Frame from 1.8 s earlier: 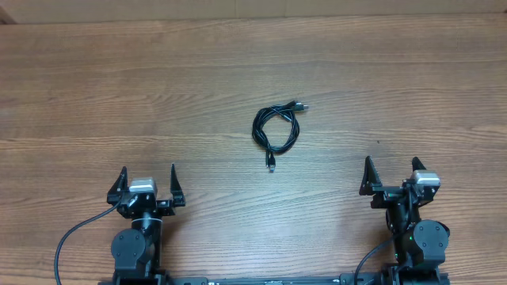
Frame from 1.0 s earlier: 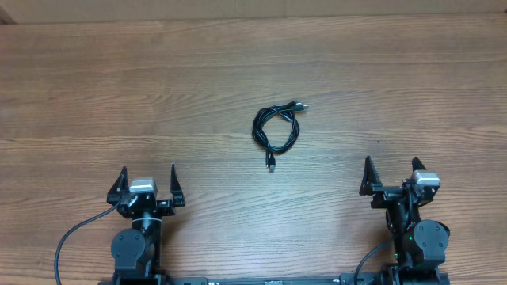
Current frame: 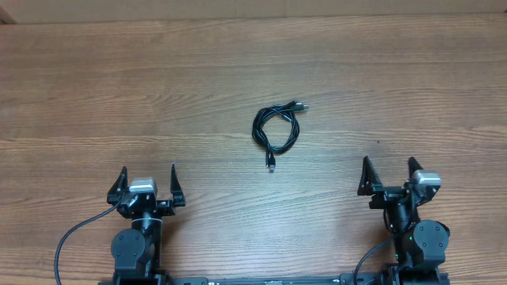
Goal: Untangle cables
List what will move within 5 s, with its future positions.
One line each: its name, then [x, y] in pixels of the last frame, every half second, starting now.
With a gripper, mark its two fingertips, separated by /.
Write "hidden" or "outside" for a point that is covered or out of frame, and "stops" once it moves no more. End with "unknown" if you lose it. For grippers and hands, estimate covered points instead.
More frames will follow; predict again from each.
black coiled cable bundle: [277, 131] [277, 131] [277, 131] [277, 131] [277, 131] [277, 131] [277, 130] [274, 130] [267, 127] [267, 126] [246, 122]
robot's left gripper: [127, 169]/[171, 166] [148, 165]/[190, 169] [145, 132]/[190, 138] [178, 103]/[220, 110] [194, 111]/[233, 110] [212, 121]/[244, 107] [232, 131]/[259, 119] [234, 130]/[251, 123] [245, 129]/[245, 129] [249, 126]/[249, 126] [263, 88]/[263, 88]
robot's right gripper: [368, 158]/[407, 158] [350, 165]/[379, 164] [355, 133]/[389, 136] [320, 108]/[356, 107] [323, 121]/[359, 120] [324, 125]/[361, 124] [325, 126]/[363, 125] [326, 127]/[363, 126] [327, 126]/[364, 126] [329, 125]/[365, 125] [319, 116]/[354, 114]

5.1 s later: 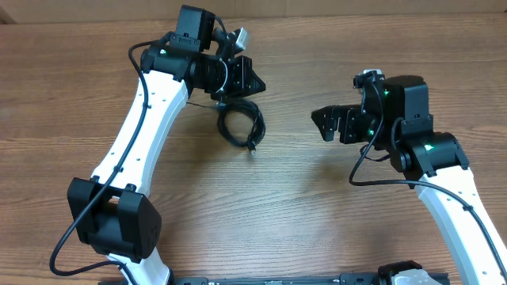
black coiled cable bundle: [241, 121] [242, 123] [242, 123] [247, 127] [251, 122] [262, 102] [268, 89] [266, 89] stops
robot's left gripper: [264, 86]/[264, 86] [214, 100]/[246, 98] [210, 106]/[248, 107] [222, 133]/[235, 133] [231, 120]/[231, 120] [245, 103]/[245, 103] [247, 94]/[247, 94] stops
robot's right gripper: [314, 114]/[348, 111] [311, 118]/[344, 115] [313, 124]/[347, 123] [315, 124]/[350, 124] [317, 124]/[353, 124] [293, 109]/[320, 103] [275, 116]/[299, 111] [272, 106]/[293, 101] [274, 79]/[293, 79] [272, 85]/[290, 88] [277, 87]/[291, 89]

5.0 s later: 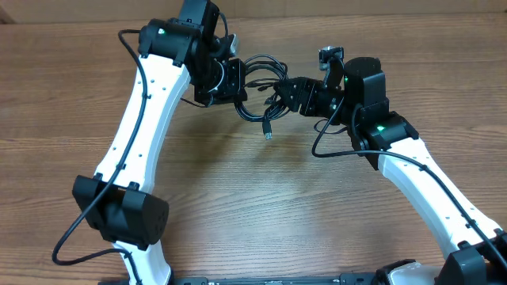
black coiled cable bundle: [263, 90] [261, 92] [178, 88] [213, 85] [259, 97] [266, 102] [269, 105] [266, 105] [252, 111] [233, 107] [263, 93]
robot's left gripper: [245, 98]/[245, 98] [244, 99]/[244, 99] [158, 96]/[158, 96] [189, 90]/[190, 89] [242, 97]/[242, 97] [253, 103]/[253, 104] [253, 104]/[253, 104] [253, 104]/[253, 104] [234, 112]/[234, 112] [194, 105]/[194, 105] [251, 86]/[252, 86]
robot's right gripper: [277, 87]/[291, 89] [286, 89]/[286, 89] [351, 90]/[351, 90] [309, 87]/[321, 89] [287, 85]/[304, 83] [294, 87]/[302, 86] [292, 91]/[302, 89] [280, 100]/[281, 99] [304, 89]/[304, 89] [357, 79]/[358, 79] [303, 89]/[330, 87]

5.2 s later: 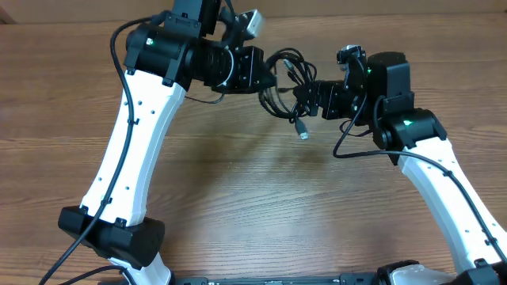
black coiled cable bundle: [288, 86] [292, 89] [349, 89] [341, 108] [307, 112] [310, 88] [258, 87] [193, 91] [163, 102] [250, 142] [246, 184]
robot's left gripper: [276, 81]/[277, 81] [281, 86]/[281, 86] [217, 88]/[217, 88] [211, 91]/[213, 91] [220, 74]/[257, 87] [274, 72]/[297, 92] [281, 74]/[296, 89] [264, 88]/[264, 88] [188, 76]/[188, 76] [203, 67]/[240, 74] [173, 74]/[221, 73]
robot's right gripper: [297, 90]/[324, 89] [308, 89]/[308, 89] [381, 86]/[381, 86] [353, 90]/[353, 90] [319, 85]/[319, 85] [329, 61]/[329, 61] [340, 66]/[340, 66] [355, 72]/[355, 72] [361, 67]/[381, 69] [343, 77]/[375, 82] [309, 123]/[337, 130]

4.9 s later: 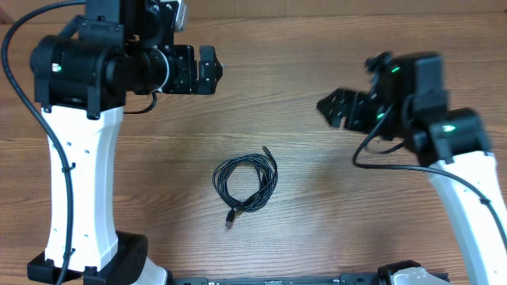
black coiled cable bundle: [246, 184] [246, 184] [246, 184] [245, 184] [241, 183] [241, 180] [244, 175] [244, 175] [244, 175] [242, 174] [240, 173]
robot's left gripper: [173, 74]/[221, 73] [170, 74]/[220, 73] [168, 85]/[218, 84] [168, 86]/[218, 85] [167, 89]/[217, 88] [167, 90]/[217, 91] [165, 90]/[215, 93] [162, 89]/[212, 92] stops
robot's right gripper: [320, 106]/[349, 113] [292, 173]/[316, 183] [281, 167]/[298, 184] [271, 167]/[285, 181] [274, 173]/[274, 173] [264, 158]/[264, 158] [281, 105]/[293, 107] [256, 162]/[287, 167] [273, 195]/[301, 196] [276, 184]/[301, 186] [272, 176]/[297, 177]

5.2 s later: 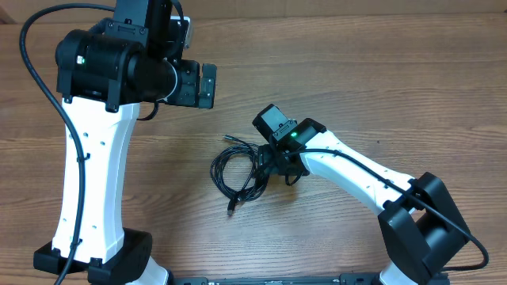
black coiled cable bundle: [240, 173] [240, 171] [252, 166] [288, 149] [315, 120] [315, 133] [315, 150] [331, 160] [351, 157] [365, 148] [345, 148]
robot's left gripper: [161, 88]/[211, 91] [161, 89]/[211, 92] [162, 90]/[212, 93] [167, 88]/[216, 91] [230, 89]/[263, 93] [279, 88]/[290, 102] [304, 89]/[306, 113] [319, 97]/[319, 122] [319, 98]/[319, 124] [319, 98]/[319, 124] [329, 120]/[329, 123]
robot's right gripper: [265, 166]/[291, 167] [271, 168]/[295, 169] [280, 160]/[280, 160] [300, 126]/[300, 126] [318, 92]/[319, 92] [331, 99]/[331, 99] [338, 112]/[338, 112] [356, 127]/[356, 127] [388, 117]/[388, 117] [387, 104]/[387, 104] [383, 107]/[383, 107]

